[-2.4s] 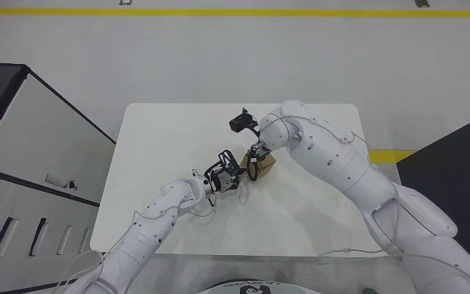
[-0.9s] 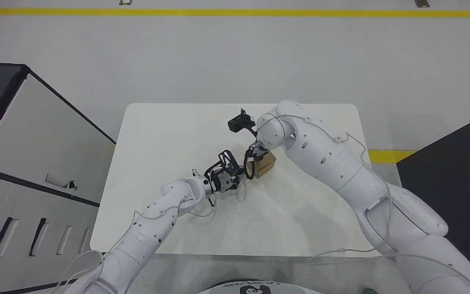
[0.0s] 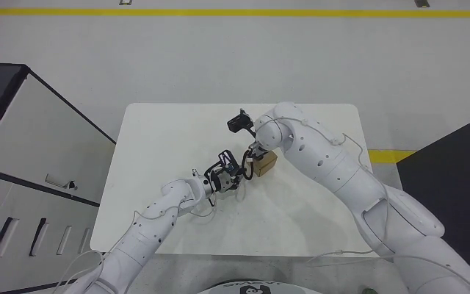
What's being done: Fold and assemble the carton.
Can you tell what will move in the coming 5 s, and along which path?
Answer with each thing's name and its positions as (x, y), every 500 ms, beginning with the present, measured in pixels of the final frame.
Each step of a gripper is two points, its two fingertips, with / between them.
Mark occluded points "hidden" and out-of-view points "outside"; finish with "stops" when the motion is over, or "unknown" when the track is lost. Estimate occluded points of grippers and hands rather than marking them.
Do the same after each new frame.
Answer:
robot's right gripper: (253, 157)/(256, 155) (251, 158)/(259, 152) (256, 155)/(256, 155) (253, 157)/(261, 151) (255, 156)/(267, 148) (258, 154)/(264, 150) (257, 155)/(262, 152) (256, 157)/(262, 153) (253, 156)/(261, 151) (257, 152)/(257, 151) (257, 154)/(257, 154)

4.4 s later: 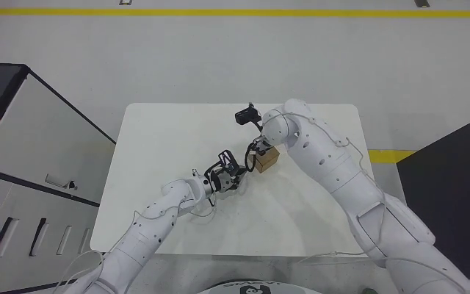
robot's left gripper: (246, 171)/(246, 171) (246, 171)/(246, 171) (246, 171)/(246, 171) (246, 171)/(246, 171) (246, 171)/(246, 171) (246, 171)/(246, 171) (246, 171)/(246, 171) (246, 171)/(246, 171) (242, 164)/(251, 179) (238, 154)/(259, 187) (241, 148)/(263, 178)
robot's right gripper: (256, 151)/(257, 151) (257, 154)/(257, 153) (255, 151)/(255, 151) (255, 154)/(256, 154) (256, 146)/(257, 146) (254, 141)/(277, 142) (293, 138)/(292, 143) (305, 138)/(296, 145) (333, 133)/(310, 144) stops

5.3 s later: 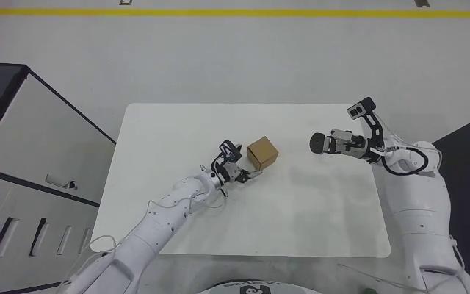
brown cardboard carton: (262, 154) (262, 154) (262, 154) (262, 153) (263, 152) (262, 151) (257, 149) (250, 151) (248, 154) (251, 147) (251, 147)
robot's left gripper: (239, 145)/(262, 174) (239, 144)/(263, 173) (245, 143)/(268, 171) (246, 144)/(269, 171) (253, 147)/(267, 164) (253, 145)/(264, 165) (252, 144)/(264, 166) (239, 141)/(248, 171) (237, 142)/(246, 176) (241, 127)/(248, 171) (240, 127)/(247, 173)

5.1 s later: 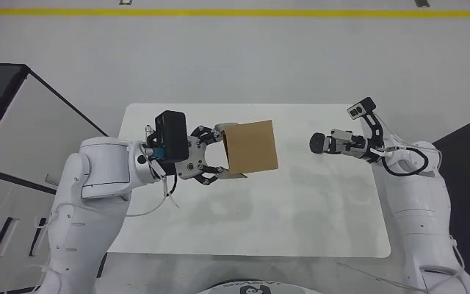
brown cardboard carton: (250, 147) (253, 145) (240, 135) (234, 136) (233, 138) (231, 134) (232, 122) (234, 116) (236, 116) (225, 107) (224, 103)
robot's left gripper: (240, 127)/(247, 173) (243, 125)/(249, 171) (233, 115)/(239, 153) (221, 121)/(224, 152) (227, 132)/(218, 141) (231, 137)/(213, 126) (232, 136)/(211, 113) (234, 132)/(213, 99) (237, 138)/(214, 98) (231, 133)/(204, 84) (231, 131)/(206, 82)

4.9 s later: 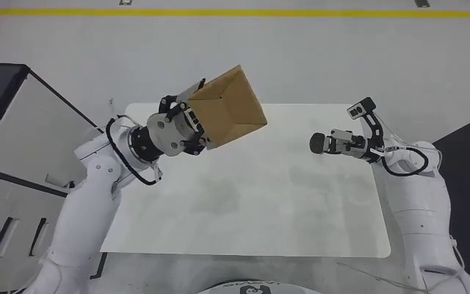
brown cardboard carton: (225, 107) (219, 86) (222, 87) (235, 100) (234, 126) (234, 131) (230, 133) (225, 132) (223, 117) (218, 117) (205, 117)
robot's left gripper: (233, 133)/(207, 84) (228, 123)/(204, 73) (232, 117)/(203, 67) (238, 125)/(218, 86) (234, 139)/(214, 113) (231, 140)/(216, 124) (233, 138)/(210, 137) (231, 132)/(202, 134) (238, 119)/(201, 123) (234, 116)/(190, 122) (223, 121)/(167, 120)

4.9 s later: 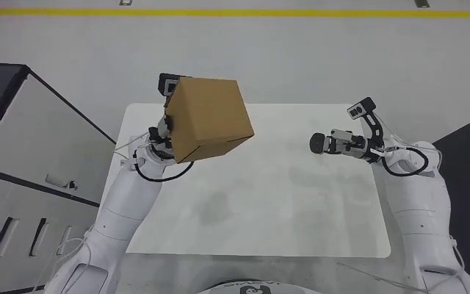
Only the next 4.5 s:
brown cardboard carton: (207, 118) (207, 110) (225, 107) (240, 110) (246, 109) (245, 110) (232, 104) (232, 108) (221, 105) (222, 110)
robot's left gripper: (226, 122)/(173, 122) (217, 119)/(160, 119) (234, 103)/(208, 120) (236, 94)/(231, 125) (244, 94)/(245, 137) (232, 83)/(240, 129) (217, 80)/(228, 123) (226, 93)/(232, 131) (211, 103)/(213, 119) (212, 106)/(212, 113)

